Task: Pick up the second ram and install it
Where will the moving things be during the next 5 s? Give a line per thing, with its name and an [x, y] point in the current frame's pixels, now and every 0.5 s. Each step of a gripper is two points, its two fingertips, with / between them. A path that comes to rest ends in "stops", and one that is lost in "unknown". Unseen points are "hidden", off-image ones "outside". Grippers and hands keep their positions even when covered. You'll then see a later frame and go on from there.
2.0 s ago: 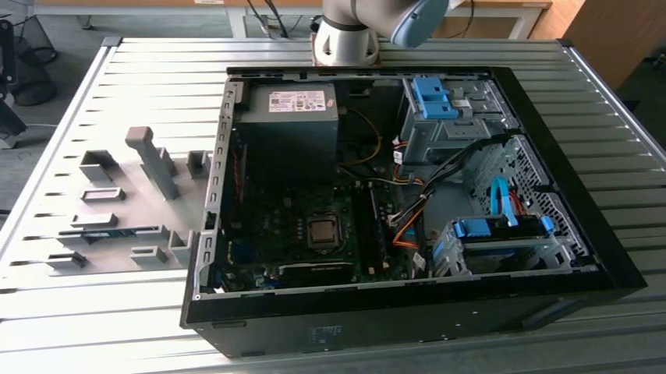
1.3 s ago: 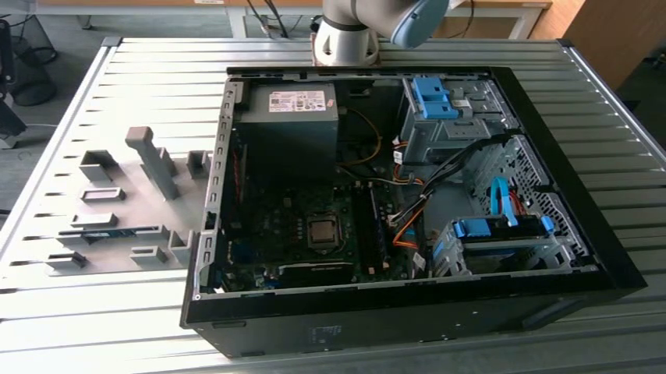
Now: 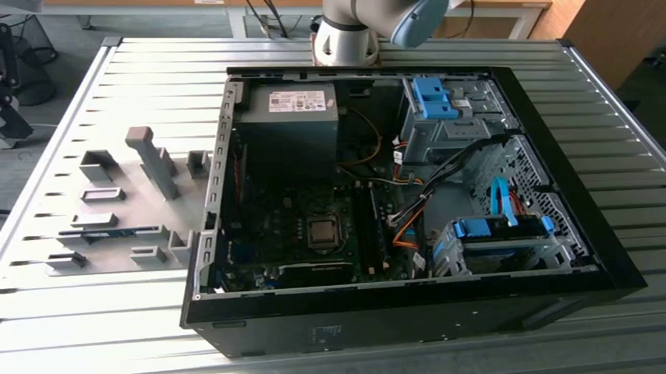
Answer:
gripper: [26, 139]/[26, 139] [26, 139]/[26, 139] [26, 139]/[26, 139] [29, 136]/[24, 142] [31, 134]/[23, 144] [33, 133]/[22, 148] [36, 137]/[25, 151] [40, 144]/[30, 158] [44, 153]/[33, 167] [50, 158]/[41, 173] [51, 158]/[41, 173]

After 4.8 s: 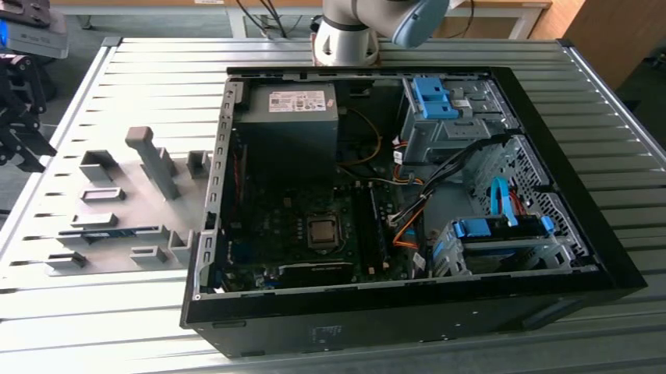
gripper: [51, 158]/[41, 173] [51, 159]/[42, 174] [52, 160]/[42, 175] [53, 161]/[44, 176] [55, 162]/[45, 177] [56, 164]/[46, 178] [57, 165]/[47, 179] [58, 166]/[48, 180] stops

